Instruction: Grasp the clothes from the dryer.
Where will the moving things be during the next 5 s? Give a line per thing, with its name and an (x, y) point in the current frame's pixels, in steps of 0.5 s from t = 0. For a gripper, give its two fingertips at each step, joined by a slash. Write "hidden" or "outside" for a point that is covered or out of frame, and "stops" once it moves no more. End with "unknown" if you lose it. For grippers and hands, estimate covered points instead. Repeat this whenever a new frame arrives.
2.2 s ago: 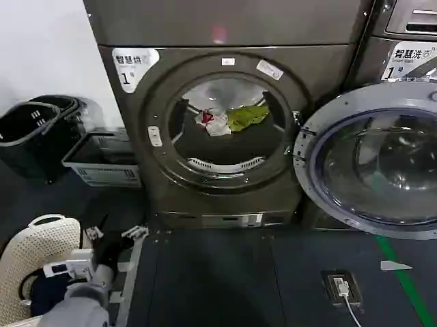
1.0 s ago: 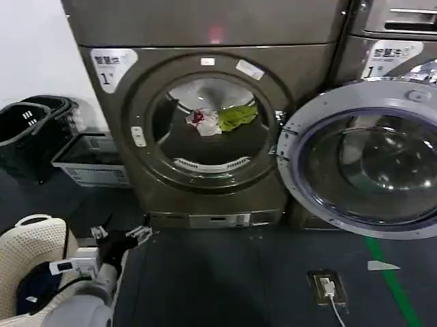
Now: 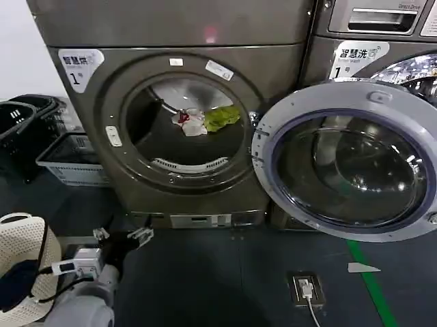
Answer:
white and red garment: (190, 122) (181, 122) (179, 123) (179, 127) (179, 133) (177, 139) (175, 147) hidden hidden hidden hidden
black robot gripper: (113, 215)/(150, 214) (114, 214)/(152, 214) (118, 213)/(155, 213) (119, 212)/(156, 212) (121, 212)/(158, 213) (121, 214)/(157, 214) (119, 214)/(156, 214) (119, 214)/(156, 215) (120, 214)/(156, 215) (121, 214)/(158, 215) (122, 202)/(156, 204)

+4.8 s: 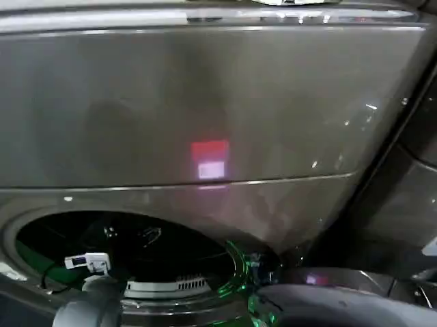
black robot gripper: (122, 213)/(158, 215) (124, 186)/(152, 187) (134, 181)/(158, 183) (138, 172)/(160, 173) (138, 170)/(158, 172) (139, 172)/(156, 173) (142, 172)/(152, 172) (144, 171)/(148, 171) (142, 171)/(146, 171) (143, 175)/(147, 175) (144, 180)/(148, 180)

